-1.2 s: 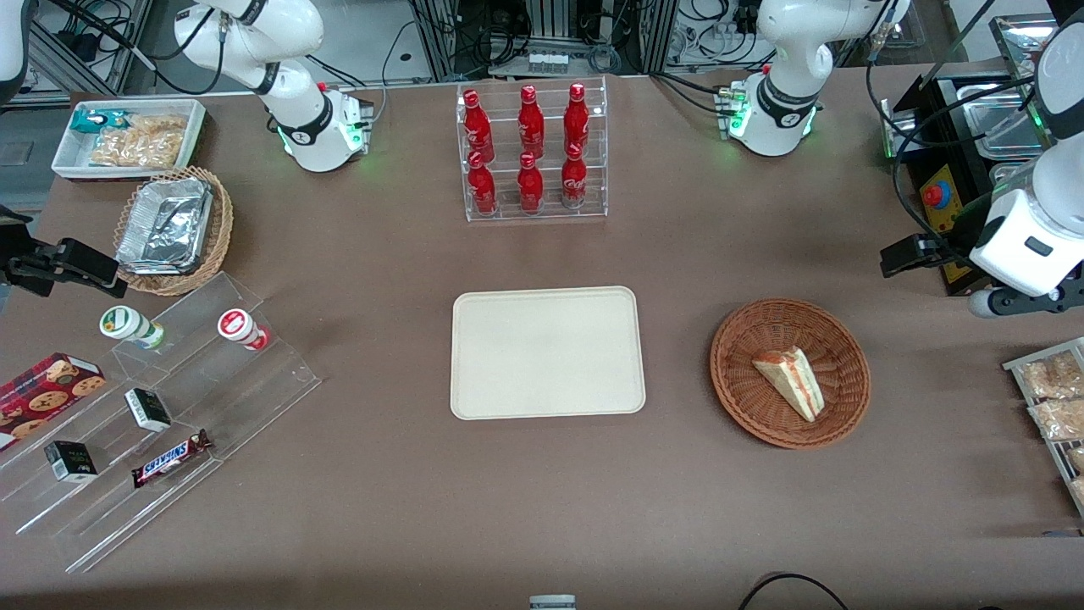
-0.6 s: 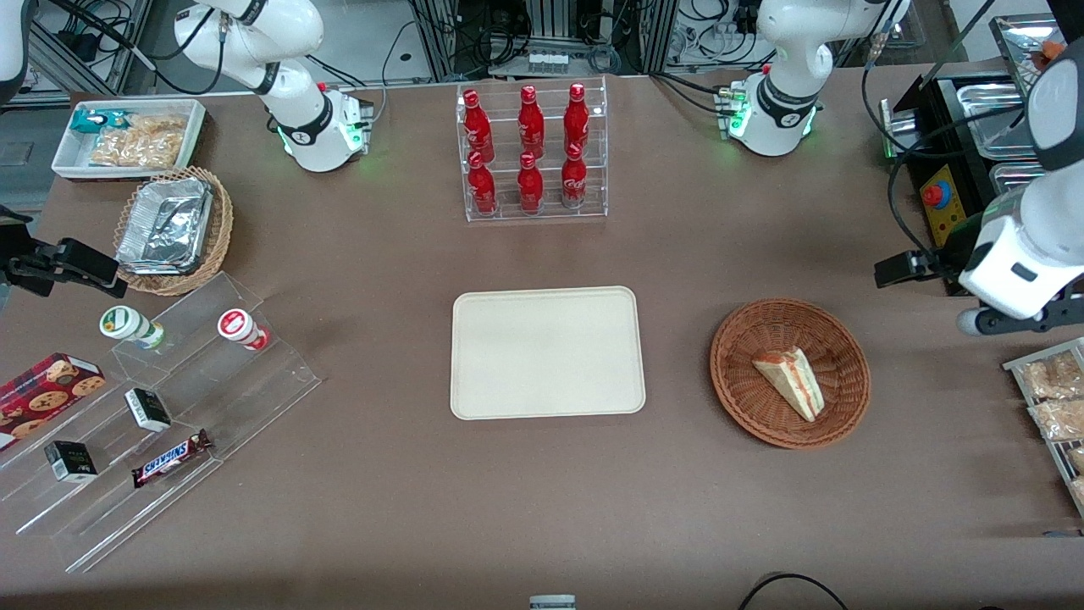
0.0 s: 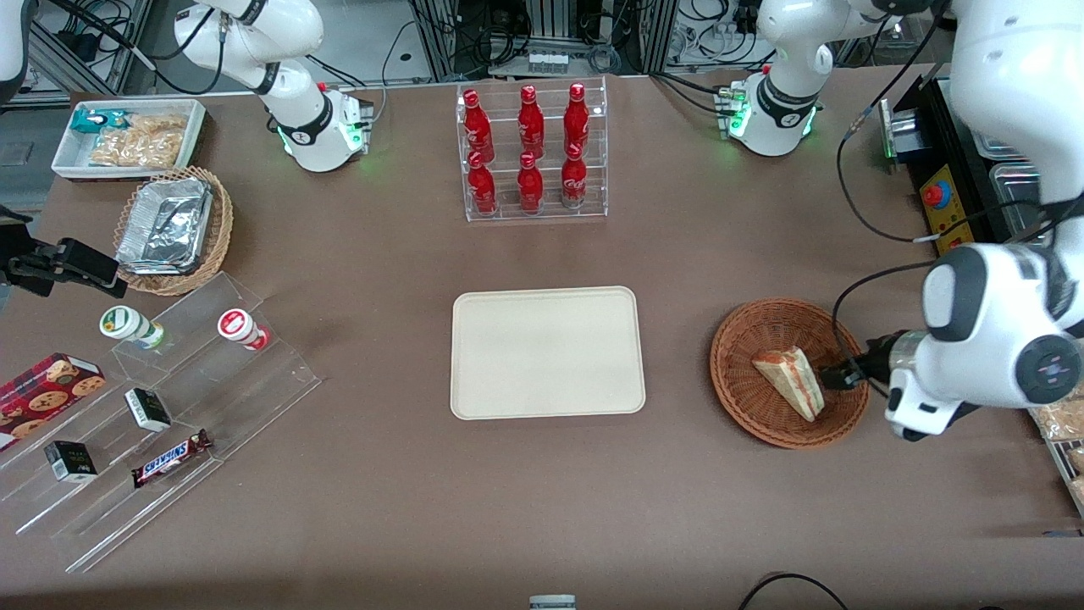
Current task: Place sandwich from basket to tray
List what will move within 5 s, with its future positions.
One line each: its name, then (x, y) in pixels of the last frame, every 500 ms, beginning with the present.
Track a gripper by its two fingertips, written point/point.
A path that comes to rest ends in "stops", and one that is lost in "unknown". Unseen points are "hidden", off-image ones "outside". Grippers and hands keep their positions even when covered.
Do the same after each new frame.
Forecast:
triangular sandwich: (789, 381) (789, 381) (762, 384) (724, 387) (684, 388) (639, 381) (594, 375) (559, 369) stops
gripper: (823, 370)/(867, 346) (796, 393)/(828, 359) (775, 385)/(797, 361) (780, 386)/(788, 379) (652, 358)/(660, 355) (570, 340)/(578, 339) (546, 346)/(574, 343) (554, 360)/(606, 355) (664, 324)/(725, 317) (839, 264)/(908, 256) (885, 231)/(953, 218)

